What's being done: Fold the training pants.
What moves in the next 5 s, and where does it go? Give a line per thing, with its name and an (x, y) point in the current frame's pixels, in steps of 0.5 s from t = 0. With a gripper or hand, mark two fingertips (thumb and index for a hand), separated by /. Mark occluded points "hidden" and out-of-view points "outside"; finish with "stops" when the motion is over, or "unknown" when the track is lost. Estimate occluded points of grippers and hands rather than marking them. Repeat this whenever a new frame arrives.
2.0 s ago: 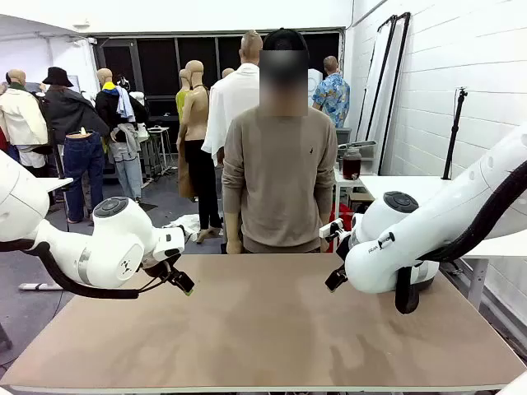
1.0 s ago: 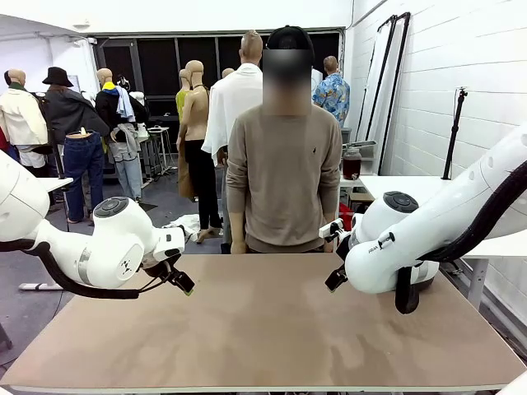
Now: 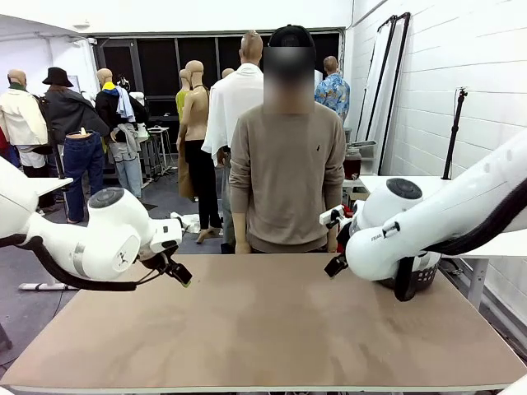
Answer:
gray training pants: (405, 247) (405, 247) (405, 247) (405, 247) (405, 247) (405, 247) (405, 247) (404, 244) (404, 226) (404, 179) (391, 118)
hand on the left: (250, 258)/(245, 267) (252, 259)/(247, 268) (254, 259)/(249, 268) (256, 259)/(251, 268) (255, 259)/(250, 268) (250, 259)/(246, 268) (250, 258)/(245, 267) (247, 258)/(243, 267) (251, 256)/(247, 265) (267, 221)/(265, 231) (293, 97)/(303, 99)
hand on the right: (328, 253)/(330, 262) (330, 253)/(332, 262) (329, 253)/(332, 262) (329, 253)/(332, 263) (333, 238)/(336, 246) (343, 200)/(347, 207) (403, 236)/(415, 238) (404, 235)/(416, 236) (410, 194)/(419, 198) (418, 106)/(426, 114) (405, 16)/(412, 27)
robot's left gripper: (188, 287)/(166, 274) (183, 257)/(160, 244) (182, 238)/(158, 224) (182, 237)/(163, 222) (179, 242)/(168, 223) (179, 248)/(173, 228) stops
robot's right gripper: (352, 266)/(330, 279) (351, 238)/(328, 252) (351, 221)/(329, 236) (351, 217)/(332, 231) (353, 218)/(340, 235) (353, 220)/(344, 240) stops

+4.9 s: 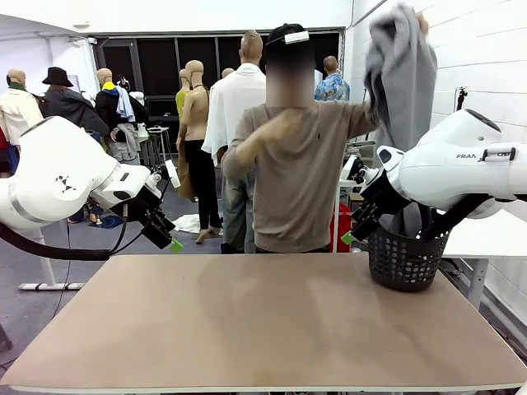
gray training pants: (402, 123) (347, 97) (295, 114) (277, 181) (292, 208) (296, 213) (288, 213) (287, 215) (284, 216) (289, 221) (286, 175)
hand on the left: (296, 113)/(306, 116) (284, 33)/(287, 33) (266, 18)/(267, 14) (271, 95)/(275, 96) (273, 162)/(277, 169) (259, 174)/(259, 181) (275, 152)/(278, 160) (258, 162)/(257, 169) (239, 170)/(235, 180) (243, 176)/(242, 185) (230, 95)/(228, 105)
hand on the right: (416, 18)/(423, 31) (362, 6)/(366, 9) (315, 22)/(312, 28) (291, 95)/(287, 105) (299, 136)/(297, 145) (325, 159)/(323, 168) (292, 170)/(286, 183) (308, 169)/(304, 182) (315, 163)/(318, 171) (330, 179)/(329, 188) (340, 94)/(339, 107)

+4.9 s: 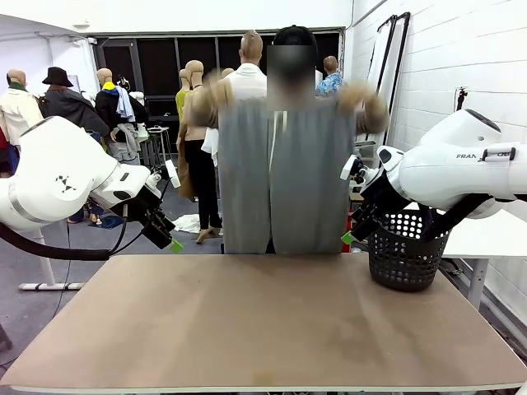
gray training pants: (287, 174) (284, 177) (285, 178) (288, 177) (286, 184) (285, 189) (288, 185) (291, 182) (280, 184) (271, 176) (261, 168)
hand on the left: (230, 95)/(227, 105) (233, 98)/(229, 105) (231, 99)/(226, 105) (226, 97)/(221, 106) (247, 99)/(241, 111) (264, 102)/(257, 116) (262, 104)/(257, 119) (260, 106)/(256, 123) (269, 102)/(274, 105) (270, 86)/(270, 94) (271, 70)/(266, 83)
hand on the right: (341, 94)/(339, 106) (339, 96)/(338, 110) (340, 97)/(340, 111) (341, 97)/(341, 109) (326, 101)/(323, 113) (315, 104)/(308, 116) (314, 106)/(307, 118) (314, 107)/(307, 119) (296, 108)/(291, 116) (287, 145)/(282, 153) (279, 182)/(274, 189)

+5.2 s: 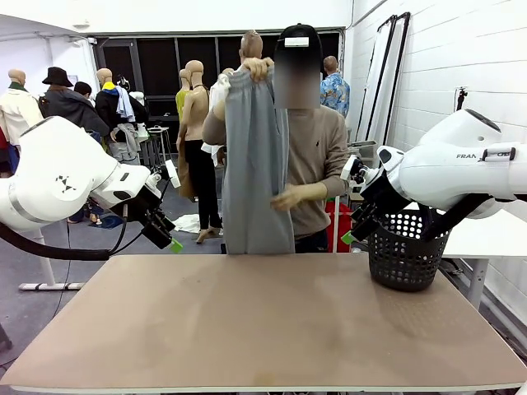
gray training pants: (258, 165) (258, 154) (259, 151) (263, 155) (251, 166) (251, 174) (247, 171) (249, 178) (257, 191) (260, 200) (260, 206)
hand on the left: (271, 64)/(264, 79) (277, 41)/(267, 58) (266, 43)/(254, 63) (278, 42)/(265, 64) (262, 76)/(254, 91) (265, 87)/(255, 106) (265, 85)/(255, 101) (272, 92)/(263, 107) (284, 109)/(276, 125) (288, 124)/(281, 140) (289, 132)/(282, 148)
hand on the right: (276, 197)/(271, 204) (287, 216)/(276, 225) (303, 225)/(291, 235) (303, 230)/(294, 244) (296, 235)/(287, 251) (316, 236)/(316, 247) (329, 238)/(331, 248) (339, 240)/(341, 250) (345, 242)/(347, 251) (342, 240)/(345, 251) (340, 241)/(343, 251)

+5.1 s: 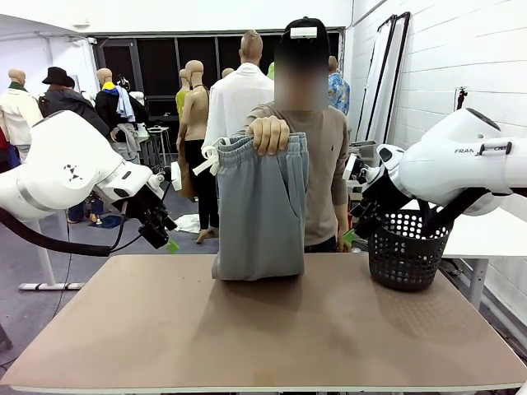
robot's left gripper: (175, 250)/(174, 229) (174, 248)/(181, 226) (181, 251)/(186, 232) (182, 253)/(186, 233) (188, 246)/(191, 226) (198, 234)/(198, 212) (200, 231)/(207, 210) (200, 232)/(207, 211) (204, 227)/(209, 207) (213, 208)/(216, 188) (219, 203)/(221, 183)
robot's right gripper: (353, 217)/(346, 238) (341, 211)/(338, 233) (335, 212)/(332, 233) (336, 212)/(332, 233) (329, 209)/(326, 229) (323, 207)/(321, 226) (319, 201)/(317, 221) (320, 197)/(318, 217) (319, 193)/(316, 213) (313, 179)/(311, 198) (307, 173)/(306, 191)

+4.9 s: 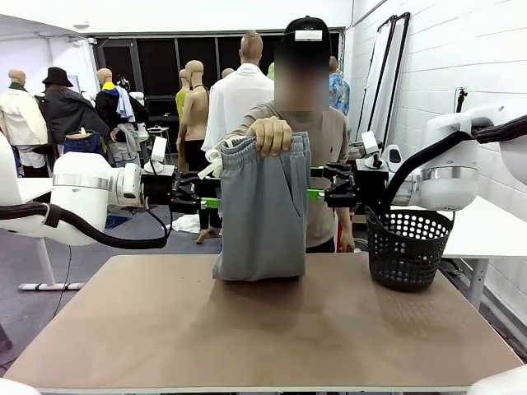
hand on the left: (293, 134)/(287, 150) (298, 135)/(290, 151) (297, 134)/(289, 150) (298, 135)/(290, 151) (299, 136)/(290, 151) (309, 133)/(291, 150) stops
robot's left gripper: (218, 204)/(221, 184) (222, 198)/(223, 179) (223, 198)/(222, 180) (226, 194)/(225, 177) (233, 193)/(231, 175) (237, 189)/(234, 173) (240, 187)/(237, 171) (245, 185)/(242, 170) (250, 184)/(248, 173) (251, 178)/(250, 175) (249, 177)/(249, 176)
robot's right gripper: (307, 173)/(307, 192) (305, 172)/(305, 191) (305, 173)/(305, 191) (305, 171)/(305, 189) (305, 168)/(304, 185) (300, 169)/(299, 186) (296, 168)/(296, 184) (295, 168)/(295, 183) (289, 172)/(289, 182) (287, 175)/(286, 177) (287, 177)/(287, 178)

